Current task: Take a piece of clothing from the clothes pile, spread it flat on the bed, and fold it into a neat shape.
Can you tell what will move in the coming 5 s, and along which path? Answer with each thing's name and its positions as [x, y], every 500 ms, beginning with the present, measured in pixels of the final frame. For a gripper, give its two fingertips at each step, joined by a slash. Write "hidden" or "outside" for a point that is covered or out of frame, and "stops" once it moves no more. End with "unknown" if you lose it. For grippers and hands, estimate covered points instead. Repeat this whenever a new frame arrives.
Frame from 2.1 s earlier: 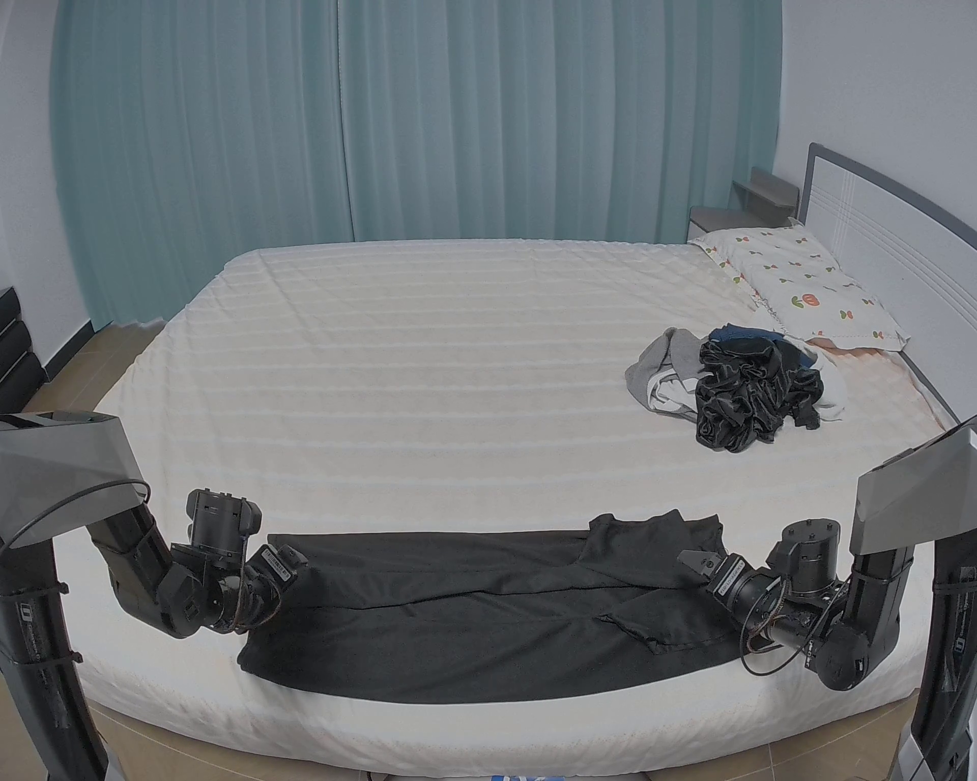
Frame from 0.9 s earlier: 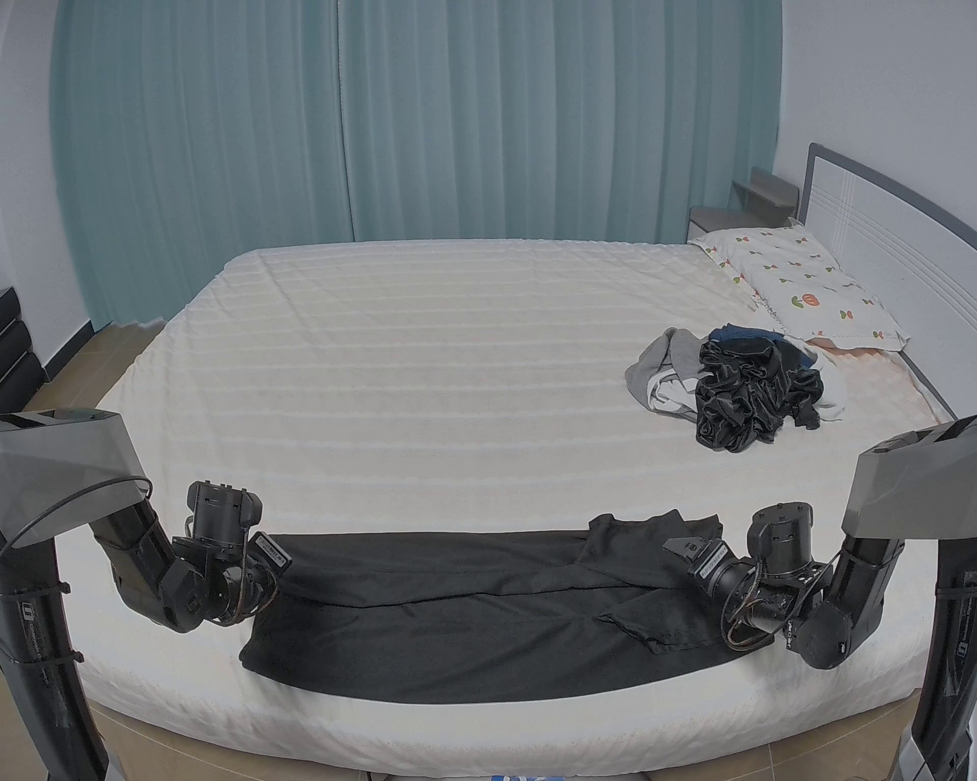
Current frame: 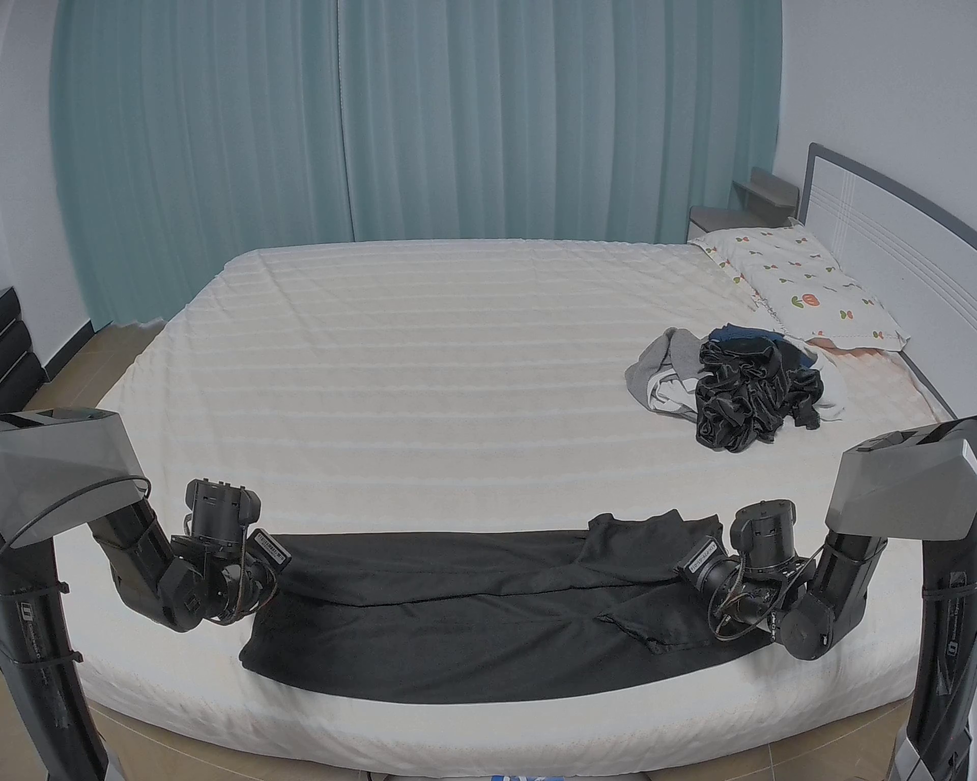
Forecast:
robot's left gripper: [270, 567]/[273, 564] [270, 521]/[272, 517] [257, 516]/[259, 513] [258, 551]/[261, 548] [262, 591]/[279, 583] [216, 542]/[267, 508] [254, 550]/[303, 518] [265, 557]/[309, 520] [283, 542]/[285, 540] [263, 533]/[265, 530] [263, 530]/[265, 528]
robot's right gripper: [679, 561]/[681, 563] [696, 501]/[697, 504] [702, 510]/[704, 513] [706, 551]/[707, 553] [693, 560]/[719, 587] [713, 503]/[744, 548] [697, 483]/[726, 529] [698, 498]/[727, 542] [698, 501]/[726, 545] [693, 502]/[721, 544] [693, 499]/[719, 540]

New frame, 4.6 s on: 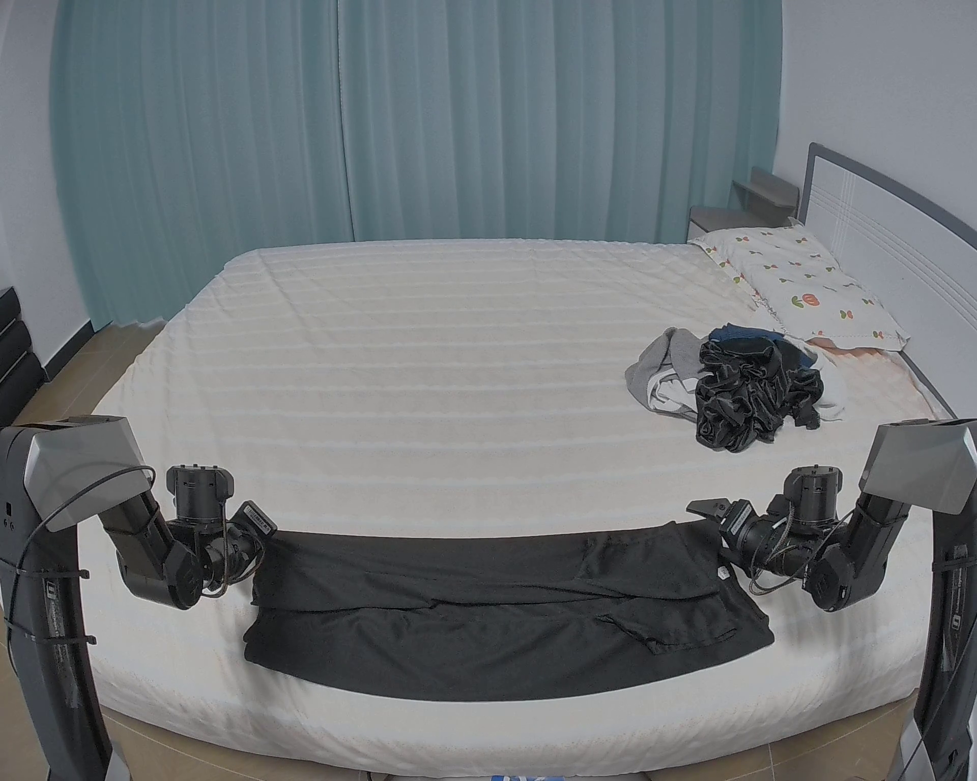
black trousers: [502, 612] [504, 610] [505, 609] [505, 609] [505, 605] [505, 588] [505, 584] [505, 584] [505, 584] [500, 584] [494, 584]
robot's left gripper: [263, 533]/[265, 530] [263, 531]/[265, 528] [264, 533]/[266, 530] [262, 543]/[274, 528] [248, 556]/[289, 515] [246, 549]/[288, 509] [259, 569]/[310, 545] [265, 558]/[318, 542] [278, 569]/[317, 560] [279, 561]/[283, 560] [250, 545]/[254, 544]
robot's right gripper: [692, 500]/[720, 542] [694, 502]/[717, 537] [715, 508]/[716, 510] [711, 501]/[723, 521] [730, 480]/[749, 524] [738, 478]/[755, 525] [730, 485]/[748, 530] [727, 490]/[745, 536] stops

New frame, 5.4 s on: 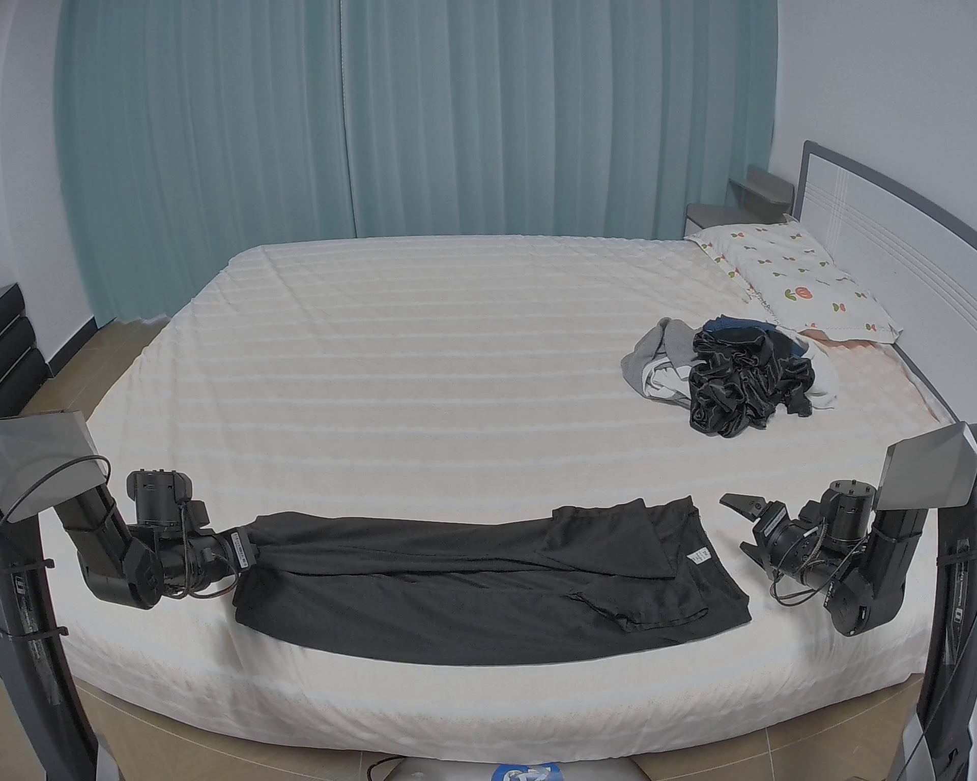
black trousers: [493, 584] [491, 567] [483, 565] [474, 564] [457, 561] [416, 558] [385, 562] [386, 564] [386, 564] [410, 565] [475, 567]
robot's left gripper: [251, 549]/[255, 548] [250, 539]/[254, 538] [264, 532]/[269, 531] [303, 529]/[308, 527] [370, 516]/[376, 515] [437, 506]/[443, 505] [459, 500]/[465, 498] [417, 534]/[488, 507] [350, 575]/[411, 535] [299, 575]/[338, 520] [281, 581]/[317, 525]
robot's right gripper: [726, 494]/[744, 539] [725, 497]/[743, 542] [723, 499]/[742, 543] [722, 499]/[741, 543] [718, 502]/[737, 546] [710, 508]/[730, 552] [705, 513]/[727, 556] [704, 516]/[726, 558] [704, 517]/[727, 558] [698, 526]/[729, 561] [646, 539]/[694, 560]

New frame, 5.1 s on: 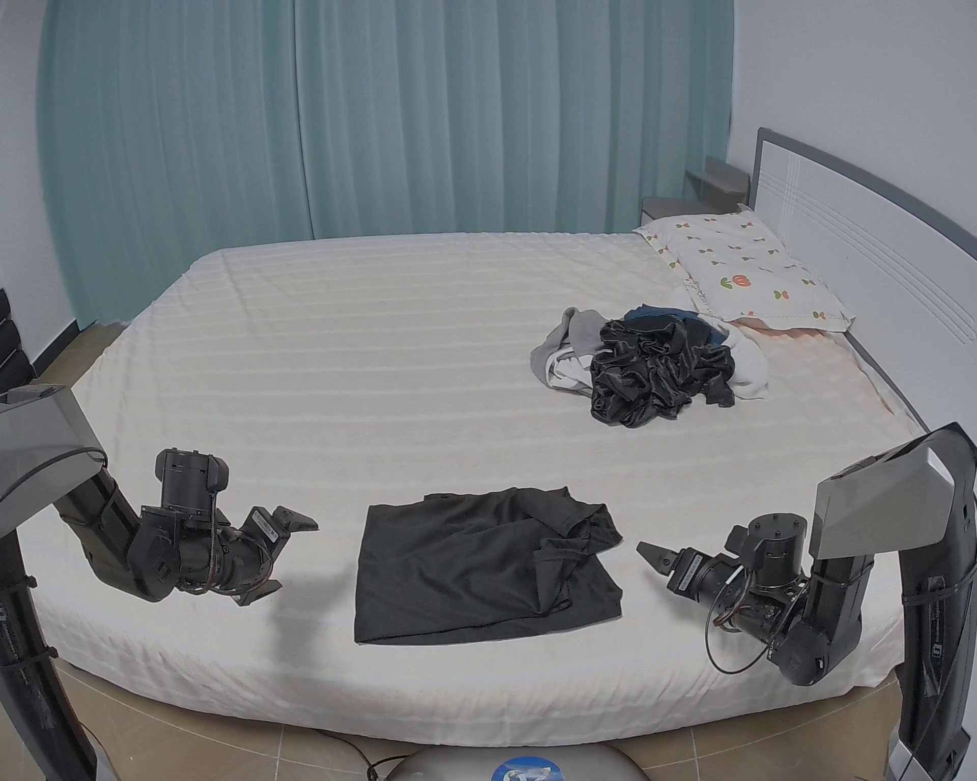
black trousers: [484, 567] [550, 569] stops
robot's right gripper: [638, 541]/[688, 560] [601, 547]/[665, 551] [612, 557]/[680, 552] [671, 578]/[734, 574] [698, 560]/[758, 563] [641, 510]/[686, 539] [599, 518]/[641, 549] [598, 463]/[638, 498] [631, 456]/[672, 486] [647, 476]/[650, 477] [662, 476]/[664, 478]

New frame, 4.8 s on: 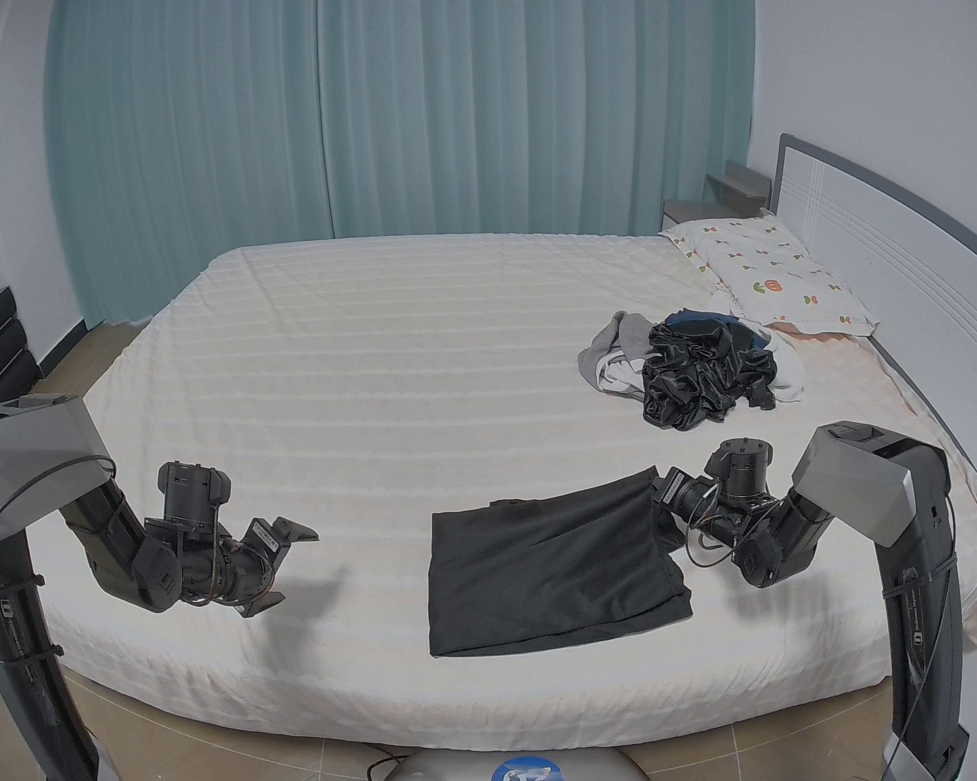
robot's right gripper: [661, 475]/[663, 476] [648, 471]/[686, 496] [652, 534]/[694, 554] [659, 565]/[672, 570] [686, 581]/[688, 581] [676, 586]/[709, 596] [659, 508]/[703, 528] [628, 474]/[673, 494] [657, 470]/[659, 471] [664, 469]/[668, 472] [659, 468]/[698, 499]

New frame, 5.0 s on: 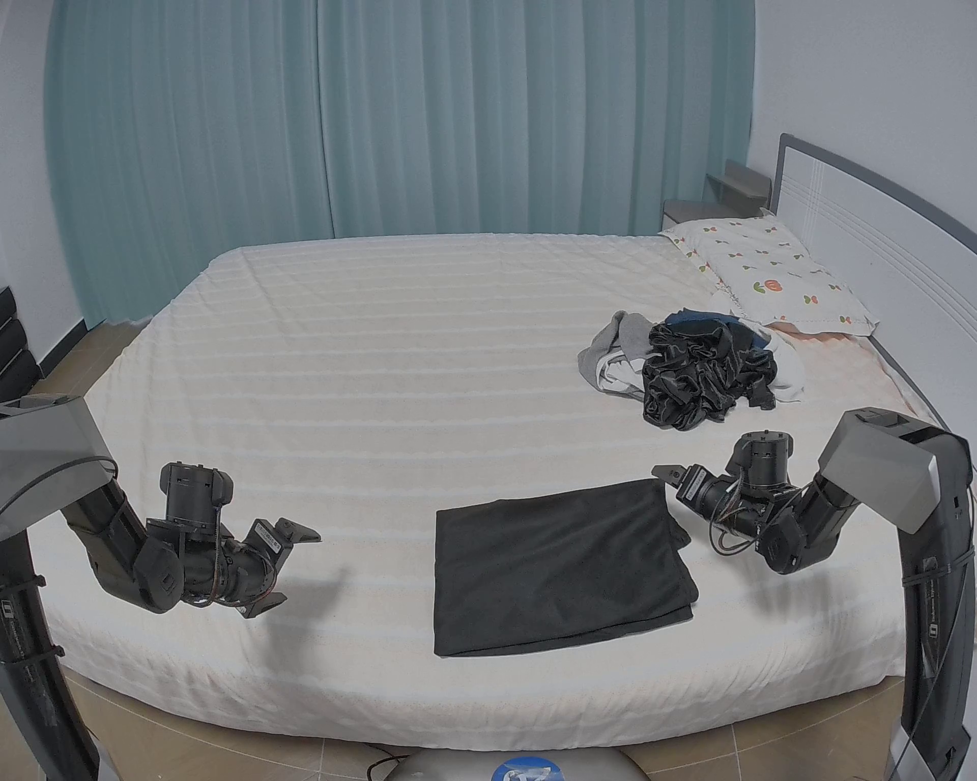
black trousers: [560, 569] [559, 552] [559, 535] [513, 537] [472, 543] [472, 581] [472, 583] stops
robot's left gripper: [287, 595]/[319, 537] [292, 593]/[325, 536] [316, 578]/[347, 516] [319, 576]/[350, 514] [313, 566]/[338, 500] [316, 567]/[349, 506] [321, 576]/[356, 519] stops
robot's right gripper: [659, 468]/[698, 499] [687, 488]/[716, 529] [688, 508]/[712, 552] [687, 511]/[711, 554] [686, 513]/[711, 556] [685, 522]/[711, 564] [642, 540]/[680, 567] [588, 550]/[633, 566] [543, 552]/[590, 563] [531, 556]/[579, 565] [548, 564]/[552, 565]

